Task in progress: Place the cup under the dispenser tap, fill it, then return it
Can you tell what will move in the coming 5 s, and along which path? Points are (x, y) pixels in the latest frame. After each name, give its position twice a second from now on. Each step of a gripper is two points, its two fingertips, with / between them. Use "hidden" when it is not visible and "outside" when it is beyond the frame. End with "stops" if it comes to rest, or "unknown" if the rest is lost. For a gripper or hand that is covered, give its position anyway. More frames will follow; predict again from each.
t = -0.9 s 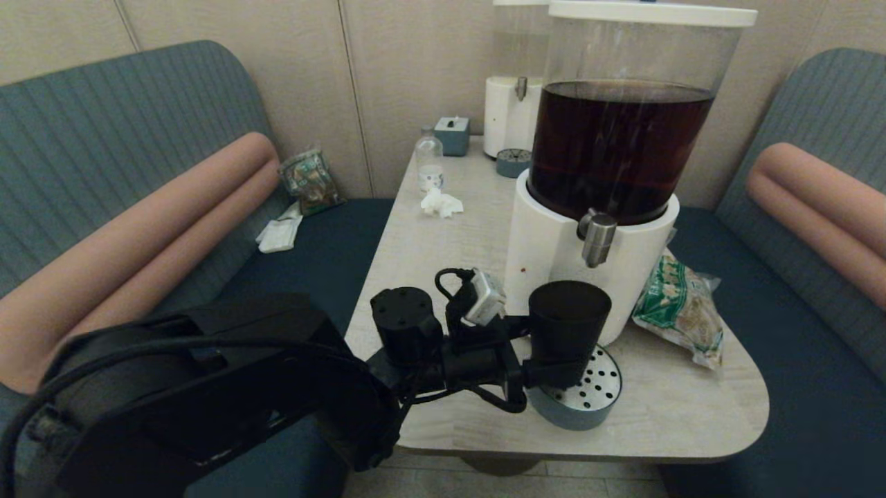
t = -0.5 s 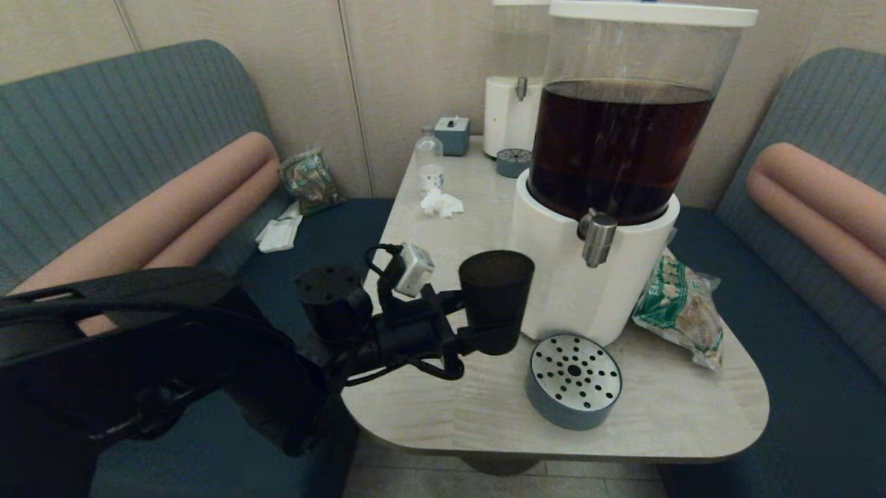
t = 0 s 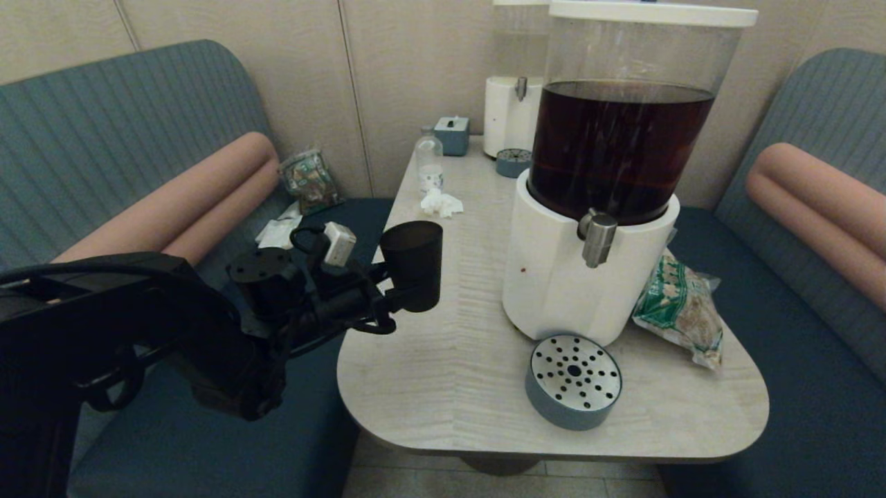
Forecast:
dark plastic cup: (413, 264) (400, 265) (401, 274) (403, 279) stops
robot's left gripper: (413, 259)/(431, 277) (398, 260)/(415, 274) (401, 273)/(418, 287) (401, 278)/(420, 294) (397, 275)/(423, 297) (394, 279)/(422, 303) (388, 287)/(418, 313) (381, 293)/(411, 320) (365, 305)/(382, 322) (310, 337)/(311, 338) (138, 309)/(139, 310)

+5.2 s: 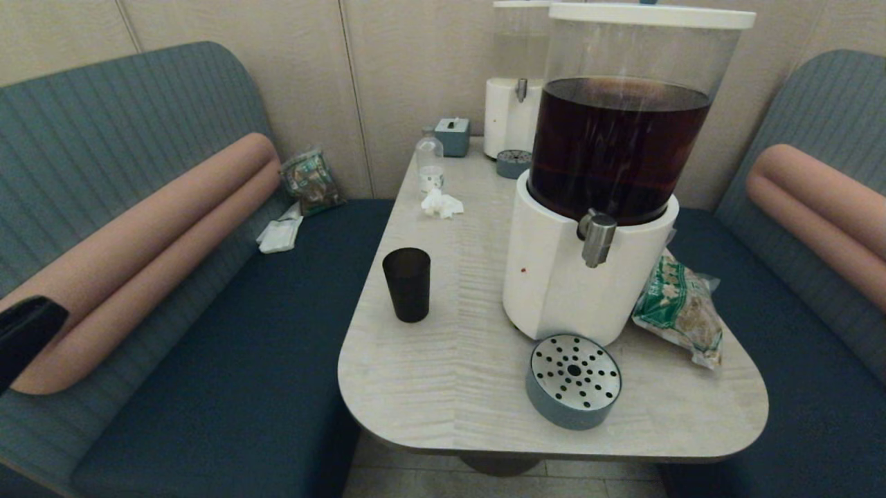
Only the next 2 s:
robot's left gripper: (39, 303)/(40, 304) outside outside outside outside

